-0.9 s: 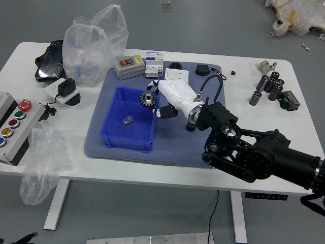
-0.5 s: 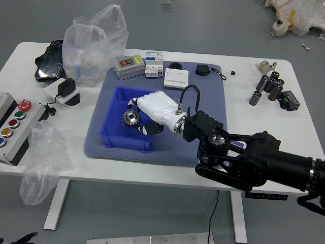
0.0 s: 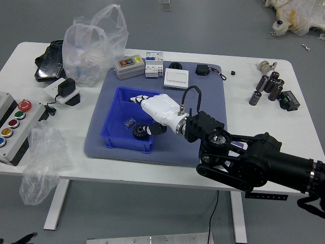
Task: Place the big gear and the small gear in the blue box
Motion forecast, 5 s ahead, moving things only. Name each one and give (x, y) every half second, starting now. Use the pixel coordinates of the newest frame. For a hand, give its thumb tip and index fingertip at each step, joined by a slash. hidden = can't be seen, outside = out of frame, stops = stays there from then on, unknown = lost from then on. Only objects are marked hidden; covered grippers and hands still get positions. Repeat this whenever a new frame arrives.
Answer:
small black gear: hidden (191, 126) (191, 126) (190, 125) (188, 118) (142, 109) (135, 122) (127, 134) (124, 136) stops
white and black robot hand: (144, 128)/(131, 100) (180, 102)/(179, 78) (183, 126)/(184, 103) (186, 132)/(187, 114) (185, 123)/(185, 111) (141, 115)/(137, 102) (135, 129)/(129, 116) (138, 124)/(128, 105) (167, 87)/(166, 67) (255, 81)/(240, 51) (317, 50)/(290, 44)

